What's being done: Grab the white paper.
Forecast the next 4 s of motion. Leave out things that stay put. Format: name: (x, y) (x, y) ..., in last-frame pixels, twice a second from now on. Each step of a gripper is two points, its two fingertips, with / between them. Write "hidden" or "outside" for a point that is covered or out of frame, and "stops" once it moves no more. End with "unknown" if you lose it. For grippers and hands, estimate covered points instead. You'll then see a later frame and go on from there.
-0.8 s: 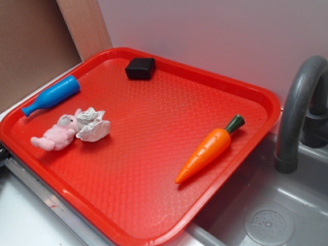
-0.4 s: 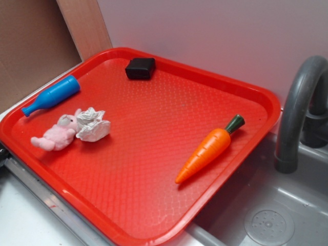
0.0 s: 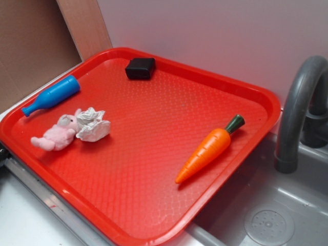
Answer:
crumpled white paper: (93, 125) (93, 125) (93, 125) (93, 125) (93, 125) (95, 129) (95, 128) (91, 110) (94, 81)
robot's right gripper: outside outside/(3, 25) (37, 50)/(40, 63) (51, 80)/(58, 98) (61, 89)/(71, 107) (78, 106)/(89, 125) (80, 112)/(88, 126) (73, 91)/(77, 99) (66, 26)/(71, 30)

